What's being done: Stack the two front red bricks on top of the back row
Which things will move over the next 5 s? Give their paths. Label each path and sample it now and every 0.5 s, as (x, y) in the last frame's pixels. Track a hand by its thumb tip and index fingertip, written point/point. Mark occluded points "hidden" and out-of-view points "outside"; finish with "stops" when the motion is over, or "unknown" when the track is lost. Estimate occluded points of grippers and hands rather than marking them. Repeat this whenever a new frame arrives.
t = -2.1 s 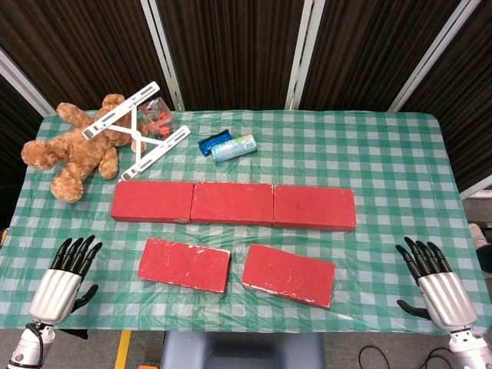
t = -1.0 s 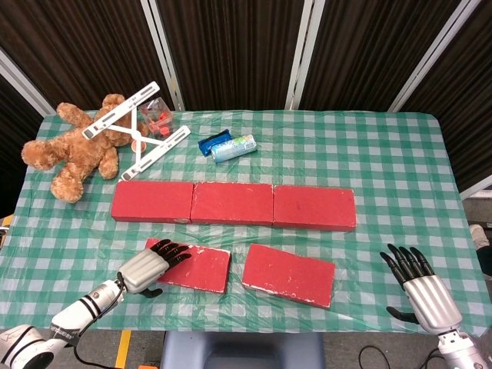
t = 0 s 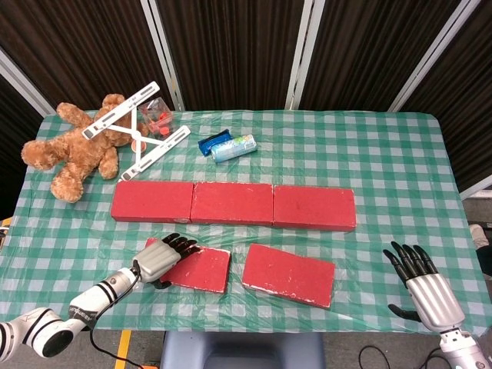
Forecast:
red brick: (184, 265) (184, 265) (185, 266) (186, 263) (186, 262) (185, 262) (179, 256) (173, 233) (184, 203) (195, 197) (198, 198)
left robot hand: (170, 284)/(200, 249) (170, 284)/(199, 251) (170, 286)/(200, 252) (171, 283)/(201, 248) (172, 281)/(203, 246) (173, 281)/(204, 244) (168, 277)/(197, 238) (165, 256)/(188, 212) (178, 226)/(196, 181) (188, 219)/(208, 177) (191, 219)/(211, 178)
right robot hand: (389, 305)/(384, 250) (390, 304)/(385, 250) (390, 304)/(385, 250) (390, 305)/(385, 250) (389, 306)/(384, 251) (389, 306)/(384, 251) (389, 307)/(385, 252) (389, 306)/(384, 251) (392, 301)/(388, 246) (394, 297)/(391, 242) (394, 296)/(392, 241)

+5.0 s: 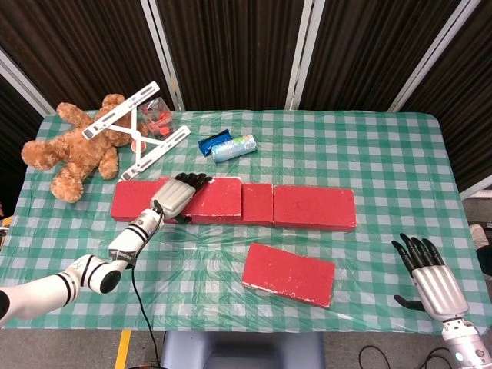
red brick: (288, 275) (288, 275) (288, 275) (288, 275) (288, 275) (288, 275) (288, 275) (288, 275) (289, 275) (292, 268) (299, 241)
left robot hand: (191, 219)/(211, 178) (190, 220)/(211, 179) (191, 220)/(212, 179) (190, 217)/(211, 179) (189, 218)/(210, 182) (174, 229)/(195, 192) (123, 262)/(135, 222) (96, 279)/(102, 237) (93, 280)/(98, 237) (94, 280)/(99, 238) (95, 281)/(102, 239)
right robot hand: (394, 296)/(392, 241) (394, 296)/(393, 241) (395, 295)/(394, 241) (396, 295)/(394, 241) (396, 296)/(394, 241) (388, 297)/(387, 243) (348, 304)/(342, 249) (306, 305)/(299, 252) (288, 301)/(283, 250) (291, 293)/(288, 242) (300, 267)/(294, 215)

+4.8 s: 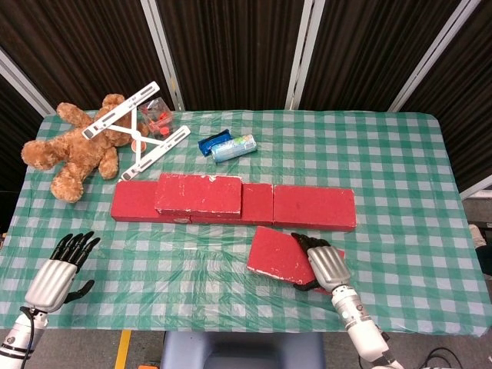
red brick: (295, 260) (304, 212) (313, 175) (296, 192) (289, 197) (288, 197) (286, 199) stops
left robot hand: (94, 281)/(100, 239) (98, 281)/(105, 240) (93, 274)/(99, 234) (92, 273)/(97, 232) stops
right robot hand: (294, 285)/(291, 234) (308, 239)/(299, 186) (315, 198)/(302, 150) (300, 213)/(285, 168) (295, 217)/(279, 173) (293, 218)/(278, 174) (290, 220)/(276, 175) (290, 220)/(276, 175) (288, 221)/(277, 175) (288, 221)/(277, 176) (296, 219)/(285, 172)

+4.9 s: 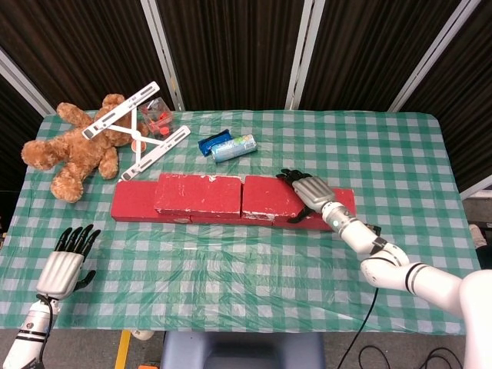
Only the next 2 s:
right robot hand: (288, 221)/(276, 175) (329, 211)/(322, 161) (355, 224)/(354, 186) (338, 228)/(336, 189) (324, 231)/(321, 192)

